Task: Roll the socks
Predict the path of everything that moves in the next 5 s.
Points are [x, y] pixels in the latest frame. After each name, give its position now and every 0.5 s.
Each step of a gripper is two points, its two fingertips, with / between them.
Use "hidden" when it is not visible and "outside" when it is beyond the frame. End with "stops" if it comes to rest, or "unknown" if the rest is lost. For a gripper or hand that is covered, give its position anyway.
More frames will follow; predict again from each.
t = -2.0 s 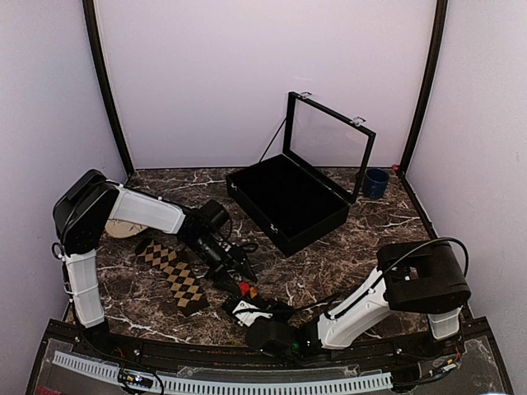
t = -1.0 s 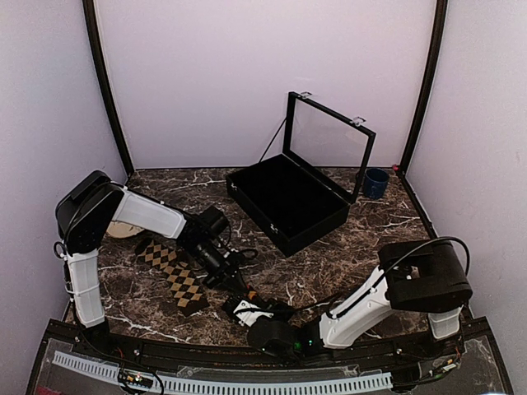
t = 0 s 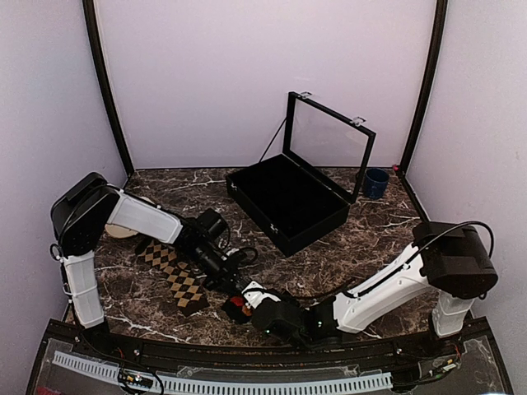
black sock with red and orange diamonds: [243, 305] [246, 300] [249, 295] [247, 287] [247, 285] [247, 285] [247, 285] [246, 284] [245, 284] [243, 286] [240, 290]
robot's left gripper: [244, 295]/[245, 294] [249, 290]/[250, 289] [249, 285]/[250, 285] [247, 279]/[248, 279] [250, 277]/[251, 277] [250, 277]/[251, 277] [250, 277]/[251, 277] [250, 277]/[251, 277] [245, 276]/[247, 276] [226, 274]/[234, 269] [228, 268]/[238, 258]
robot's right gripper: [252, 301]/[261, 292] [262, 301]/[274, 290] [267, 291]/[281, 283] [261, 282]/[274, 280] [254, 274]/[265, 276] [253, 275]/[264, 278] [253, 276]/[264, 279] [256, 279]/[258, 280] [255, 280]/[256, 280] [252, 280]/[254, 279] [247, 292]/[248, 291]

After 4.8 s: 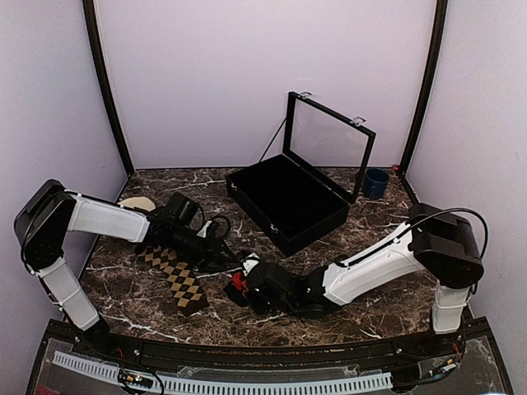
black sock with red and orange diamonds: [241, 288] [239, 292] [237, 295] [237, 297] [238, 297] [240, 298] [245, 297] [249, 297] [254, 294] [254, 290] [254, 285]
robot's left gripper: [227, 269]/[237, 261] [228, 273]/[238, 262] [231, 289]/[244, 278] [231, 293]/[246, 281] [236, 294]/[245, 288] [243, 292]/[245, 290] [244, 291]/[246, 290] [244, 290]/[246, 289] [247, 288]/[249, 287] [249, 285]/[250, 284] [247, 281]/[249, 280]
robot's right gripper: [248, 286]/[250, 285] [245, 295]/[246, 293] [245, 296]/[246, 295] [245, 297]/[246, 295] [246, 299]/[247, 297] [247, 300]/[248, 298] [248, 304]/[256, 294] [254, 309]/[264, 298] [264, 300]/[276, 291] [260, 283]/[273, 279] [255, 282]/[267, 283]

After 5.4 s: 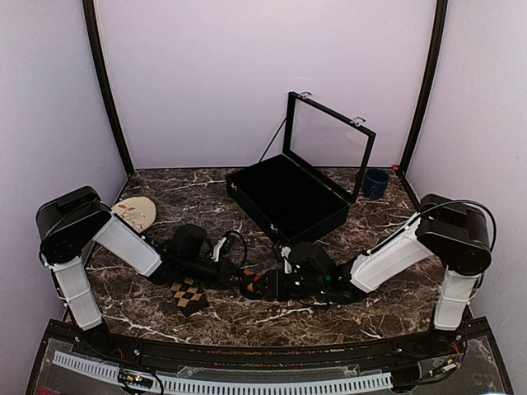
black sock with red and orange diamonds: [253, 285] [252, 284] [252, 284] [251, 284] [249, 286] [249, 286] [245, 286] [241, 286] hidden hidden hidden
robot's left gripper: [247, 281]/[248, 280] [247, 282]/[248, 281] [247, 282]/[248, 282] [246, 283]/[247, 282] [246, 283]/[247, 283] [246, 283]/[247, 282] [243, 282]/[247, 280] [225, 269]/[236, 264] [206, 262]/[221, 256] [192, 250]/[207, 243] [183, 251]/[199, 245]
robot's right gripper: [254, 285]/[265, 286] [254, 278]/[267, 280] [248, 280]/[261, 282] [246, 283]/[255, 285] [246, 286]/[254, 287] [246, 290]/[251, 290] [246, 291]/[249, 290] [244, 292]/[247, 290] [251, 284]/[254, 282] [249, 241]/[252, 238] [274, 183]/[277, 181]

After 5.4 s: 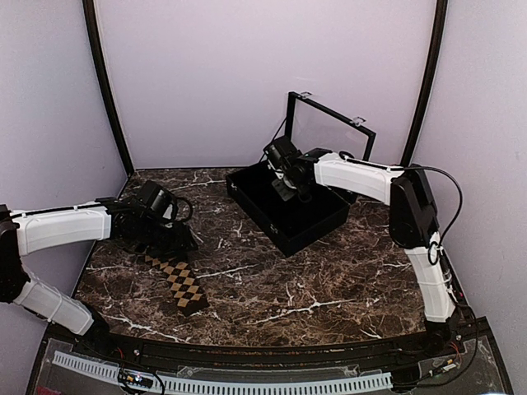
robot's left gripper: [182, 254]/[198, 248] [184, 258]/[200, 252] [186, 264]/[202, 258] [187, 265]/[203, 259] [188, 268]/[203, 262] [188, 271]/[204, 266] [188, 273]/[204, 268] [187, 271]/[203, 266] [185, 275]/[200, 269] stops
robot's right gripper: [290, 186]/[293, 184] [294, 194]/[297, 192] [295, 199]/[298, 197] [295, 203]/[298, 202] [294, 207]/[297, 206] [292, 210]/[294, 209] [289, 212]/[296, 208] [287, 212]/[299, 207] [286, 197]/[298, 193] [293, 196]/[296, 195] [295, 206]/[297, 206]

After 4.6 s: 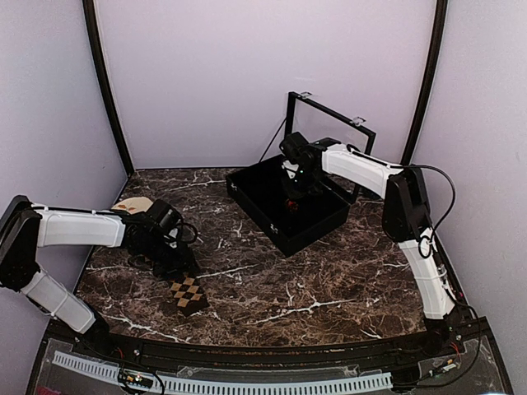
robot's left gripper: [185, 277]/[200, 271] [185, 278]/[200, 271] [185, 277]/[200, 270] [185, 274]/[200, 267] [178, 271]/[193, 263] [160, 266]/[176, 251] [162, 261]/[182, 250] [159, 260]/[181, 257] [162, 268]/[185, 270] [159, 264]/[182, 267] [159, 261]/[182, 265]
robot's right gripper: [294, 199]/[297, 198] [295, 208]/[297, 208] [295, 208]/[298, 207] [296, 164]/[306, 162] [259, 233]/[271, 225] [229, 281]/[239, 268] [225, 280]/[235, 266] [227, 277]/[237, 262] [230, 273]/[240, 259] [233, 269]/[243, 256] [231, 262]/[241, 249]

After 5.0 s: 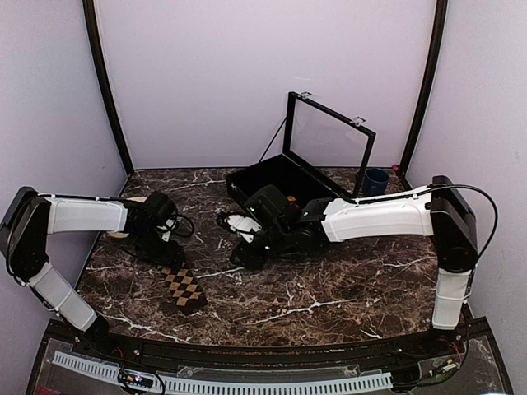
brown and tan argyle sock: [174, 276] [175, 275] [177, 274] [184, 258] [203, 247] [219, 256] [228, 263] [228, 272] [216, 264] [210, 274] [206, 278]
robot's left gripper: [159, 262]/[182, 266] [166, 265]/[181, 268] [175, 266]/[177, 266] [182, 245]/[184, 245] [201, 228]/[202, 227] [211, 254]/[212, 253] [228, 246]/[228, 244] [220, 259]/[221, 257] [207, 255]/[208, 252] [192, 268]/[194, 265] [186, 277]/[194, 264]
robot's right gripper: [231, 261]/[241, 249] [232, 261]/[242, 249] [232, 261]/[242, 249] [234, 259]/[244, 247] [246, 248]/[258, 236] [247, 253]/[259, 242] [254, 252]/[267, 241] [254, 253]/[267, 242] [246, 257]/[259, 245] [239, 264]/[251, 251] [230, 275]/[247, 258]

